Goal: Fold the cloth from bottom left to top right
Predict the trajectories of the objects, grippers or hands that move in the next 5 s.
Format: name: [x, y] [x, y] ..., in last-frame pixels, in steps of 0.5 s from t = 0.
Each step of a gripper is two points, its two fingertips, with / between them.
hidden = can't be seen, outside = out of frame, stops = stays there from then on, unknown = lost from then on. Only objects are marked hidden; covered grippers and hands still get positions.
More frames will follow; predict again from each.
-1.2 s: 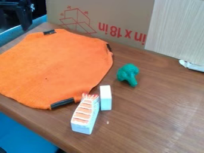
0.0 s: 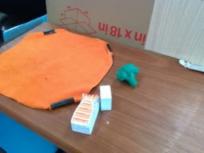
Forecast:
orange cloth: [52, 67] [52, 67] [52, 67] [50, 67] [46, 66] [39, 66] [36, 66] [43, 66] [53, 65] [55, 65] [57, 65]
black robot gripper: [0, 44]/[1, 46] outside outside outside outside outside outside [18, 33]/[26, 35] [42, 33]/[50, 34] [51, 40]/[62, 40] [61, 47]/[73, 47]

